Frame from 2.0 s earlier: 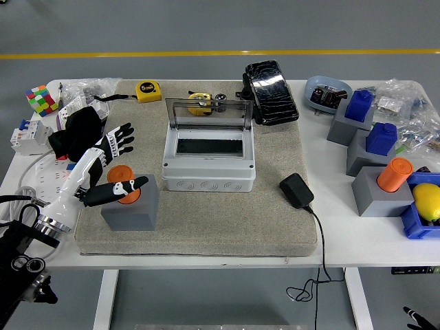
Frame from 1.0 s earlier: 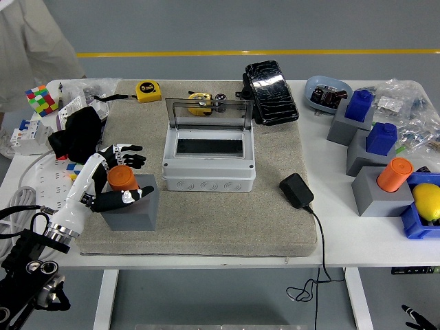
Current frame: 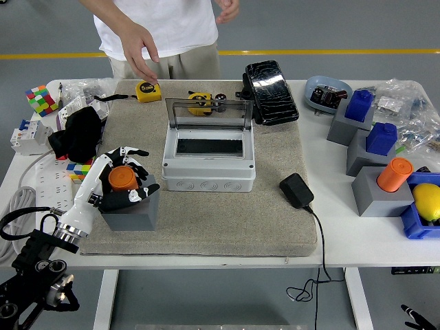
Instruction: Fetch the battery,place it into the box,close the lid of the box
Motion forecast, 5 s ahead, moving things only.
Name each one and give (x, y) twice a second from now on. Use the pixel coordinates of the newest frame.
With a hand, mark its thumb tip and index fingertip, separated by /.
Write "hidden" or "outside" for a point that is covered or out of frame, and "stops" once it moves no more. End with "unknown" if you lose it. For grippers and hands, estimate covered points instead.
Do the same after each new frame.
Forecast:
orange cylindrical battery: (124, 184) (126, 184) (126, 171) (170, 145) (195, 145) (200, 140) (210, 138) (215, 136) (214, 137) (209, 143) (212, 146)
left robot hand: (159, 186)/(148, 154) (159, 179)/(147, 170) (161, 166)/(146, 169) (210, 158)/(195, 141) (225, 162)/(221, 142) (229, 151)/(225, 132) (237, 149)/(235, 129) (242, 147)/(242, 126) (238, 151)/(241, 127) (234, 153)/(241, 127) (238, 153)/(248, 129)
human hand on the left: (156, 60)/(156, 78) (175, 96)/(153, 122) (186, 105)/(167, 132) stops
human hand on the right: (221, 6)/(217, 21) (258, 100)/(268, 123) (241, 113)/(254, 138) stops

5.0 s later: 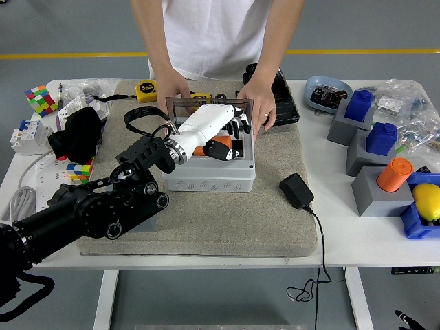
tinted transparent box lid: (210, 113) (210, 115) (210, 116) (210, 116) (207, 122) (208, 129) (208, 135) (208, 142) stops
left robot hand: (238, 153)/(248, 129) (257, 135)/(262, 111) (251, 125)/(245, 87) (250, 127)/(238, 93) (235, 146)/(222, 105) (225, 158)/(217, 122) (220, 158)/(212, 123) (213, 155)/(203, 121) (184, 132)/(171, 101) (163, 123)/(147, 93) (151, 119)/(136, 91)
right robot hand: (395, 311)/(400, 329) (396, 312)/(400, 329) (397, 312)/(401, 328) (398, 311)/(402, 328) (399, 311)/(404, 327) (399, 310)/(404, 327) (399, 310)/(403, 326) (400, 309)/(403, 326) (400, 308)/(404, 325) stops
human hand on the left: (188, 105)/(167, 131) (188, 105)/(167, 131) (186, 104)/(167, 129) (176, 100)/(164, 120) (171, 113)/(163, 122) (173, 117)/(164, 124) (174, 117)/(165, 124) (174, 116)/(165, 126) (154, 92)/(147, 111) (71, 11)/(78, 26) outside
human hand on the right: (240, 115)/(254, 140) (240, 115)/(254, 140) (239, 114)/(254, 140) (241, 113)/(254, 139) (246, 118)/(252, 138) (246, 119)/(253, 139) (247, 119)/(254, 139) (246, 119)/(254, 138) (234, 104)/(241, 119) (166, 46)/(171, 52) (110, 37)/(116, 43)

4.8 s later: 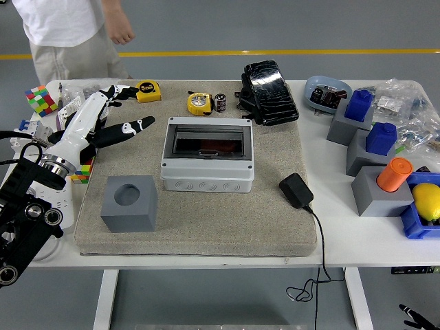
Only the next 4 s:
left robot hand: (154, 119)/(138, 90) (147, 118)/(132, 92) (146, 119)/(130, 93) (154, 129)/(139, 103) (158, 134)/(143, 108) (158, 136)/(144, 110) stops

